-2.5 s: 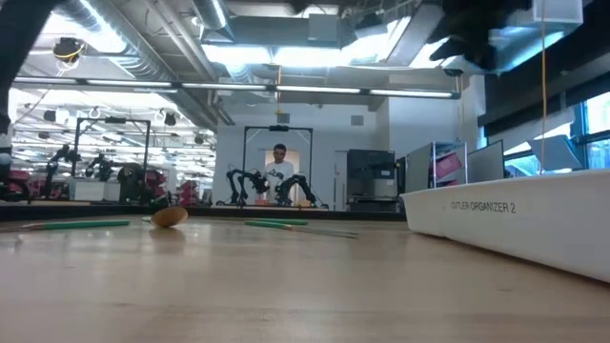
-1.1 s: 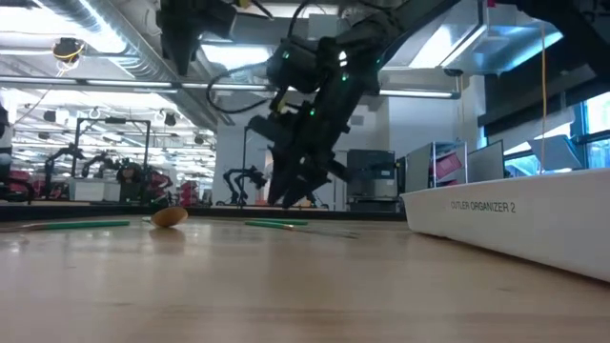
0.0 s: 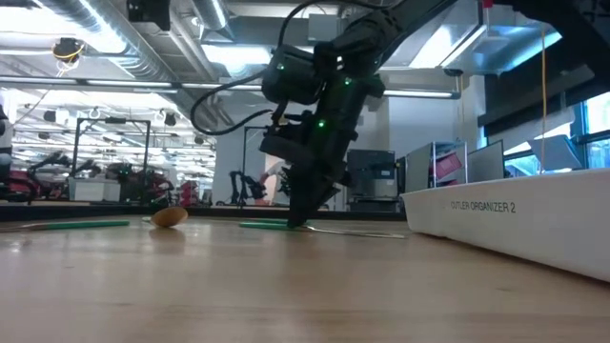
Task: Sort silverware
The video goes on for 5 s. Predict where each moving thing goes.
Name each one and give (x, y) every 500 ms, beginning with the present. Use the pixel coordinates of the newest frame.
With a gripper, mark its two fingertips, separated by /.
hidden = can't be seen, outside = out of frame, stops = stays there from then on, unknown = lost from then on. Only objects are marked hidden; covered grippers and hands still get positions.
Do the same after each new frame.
robot's left gripper: (166, 31)/(166, 31) (169, 29)/(169, 29) (168, 27)/(168, 27) (168, 25)/(168, 25) (145, 0)/(145, 0) (185, 11)/(185, 11) (200, 21)/(200, 21) (203, 16)/(203, 16) stops
robot's right gripper: (298, 238)/(300, 238) (294, 239)/(300, 239) (300, 240)/(306, 240) (301, 241)/(301, 241) (296, 239)/(299, 239) (308, 227)/(314, 227) (310, 236)/(316, 235) (320, 242)/(321, 242) (314, 234)/(315, 234) (314, 217)/(314, 217) (290, 217)/(294, 218)

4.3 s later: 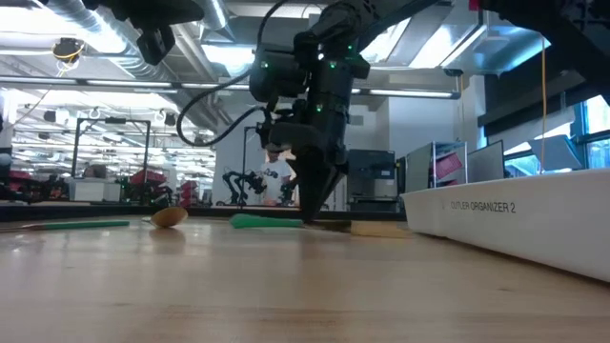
robot's left gripper: (203, 16)/(203, 16) (203, 16)/(203, 16) (203, 16)/(203, 16) (203, 16)/(203, 16) (203, 16)/(203, 16) (205, 58)/(205, 58) (250, 142)/(250, 134) (272, 204)/(271, 203) (270, 234)/(268, 236) (253, 251)/(252, 252) (249, 255)/(248, 255)
robot's right gripper: (306, 219)/(308, 220) (304, 215)/(306, 215) (287, 227)/(293, 227) (296, 238)/(297, 238) (297, 240)/(297, 240) (298, 238)/(298, 238) (298, 236)/(298, 236) (297, 234)/(297, 234) (294, 232)/(294, 232) (297, 231)/(299, 234) (298, 218)/(305, 226)

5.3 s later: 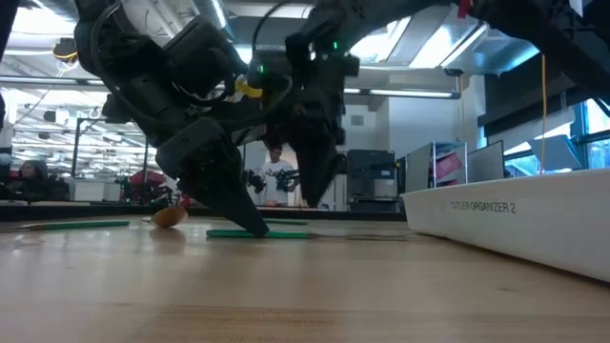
green-handled copper knife: (317, 236) (317, 236) (317, 236) (317, 236) (317, 236) (317, 236) (314, 235) (309, 234) (308, 220) (316, 167) (340, 131)
robot's left gripper: (256, 250)/(254, 251) (297, 216)/(298, 215) (300, 217)/(300, 218) (311, 198)/(312, 197) (305, 232)/(305, 232) (294, 243)/(293, 246) (283, 246)/(283, 247) (291, 241)/(293, 241) (295, 226)/(297, 225) (310, 169)/(312, 166) (340, 130)/(342, 126)
robot's right gripper: (307, 198)/(312, 204) (318, 147)/(322, 151) (349, 54)/(350, 60) outside outside outside outside outside (427, 31)/(424, 43) (402, 53)/(399, 62) (399, 75)/(392, 78)

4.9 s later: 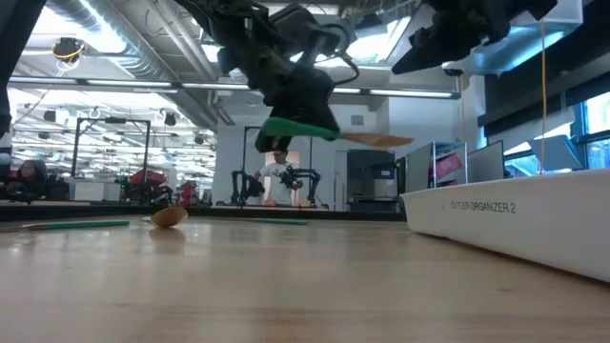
green-handled copper knife: (336, 134) (353, 117) (354, 113) (362, 108) (400, 101) (437, 95) (489, 77) (562, 45) (593, 102) (596, 120) (586, 146)
robot's left gripper: (331, 139)/(333, 135) (350, 121)/(352, 116) (351, 118)/(353, 114) (354, 114)/(356, 109) (355, 114)/(357, 109) (355, 105)/(359, 85) (349, 108)/(351, 89) (350, 105)/(352, 87) (351, 107)/(353, 89) (359, 117)/(366, 99) (368, 116)/(378, 97)
robot's right gripper: (399, 68)/(394, 71) (391, 96)/(383, 95) (385, 126)/(377, 121) (383, 128)/(377, 124) (390, 131)/(390, 131) (422, 111)/(422, 111) (526, 75)/(526, 76) outside outside outside outside

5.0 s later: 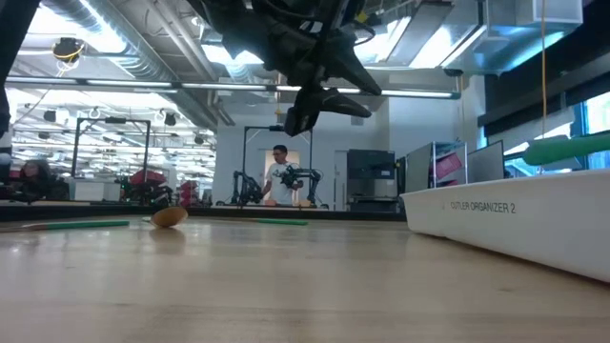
green-handled copper knife: (586, 146) (589, 158) hidden hidden hidden hidden hidden hidden hidden hidden hidden
robot's left gripper: (368, 116)/(378, 97) (370, 114)/(378, 96) (371, 114)/(377, 97) (370, 114)/(376, 97) (365, 113)/(371, 94) (351, 114)/(355, 97) (275, 166)/(278, 155) (171, 174)/(174, 164) (163, 164)/(161, 154) (202, 109)/(210, 99) (203, 159)/(217, 147)
robot's right gripper: outside outside outside outside outside outside (522, 74)/(526, 77) (455, 74)/(456, 76) (454, 77)/(453, 79) (458, 65)/(456, 67) (411, 53)/(410, 54)

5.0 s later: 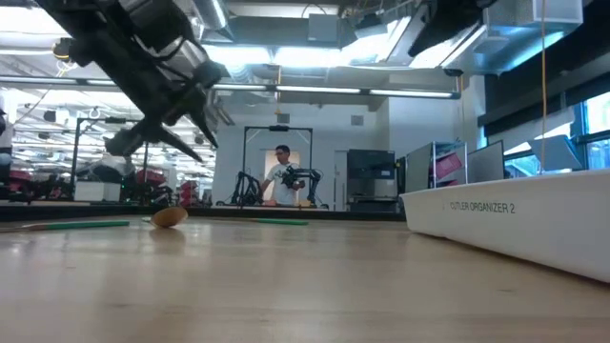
copper spoon: (166, 217) (166, 217) (166, 217) (166, 217) (166, 217) (166, 217) (165, 217) (163, 217) (212, 198) (287, 111) (443, 64)
robot's left gripper: (203, 159)/(217, 147) (235, 168)/(246, 156) (219, 186)/(233, 175) (170, 195)/(188, 186) (151, 206)/(170, 199) (158, 223)/(176, 216) (160, 226)/(178, 219) (160, 226)/(161, 226) (212, 205)/(212, 205) (288, 124)/(288, 124) (406, 72)/(406, 70)
robot's right gripper: (411, 53)/(410, 54) (394, 50)/(393, 52) (400, 65)/(399, 66) (403, 72)/(402, 73) (393, 96)/(392, 98) (393, 96)/(392, 98) (393, 96)/(392, 98) (393, 96)/(392, 98) (394, 94)/(393, 95) (401, 81)/(400, 83) (423, 56)/(423, 58)

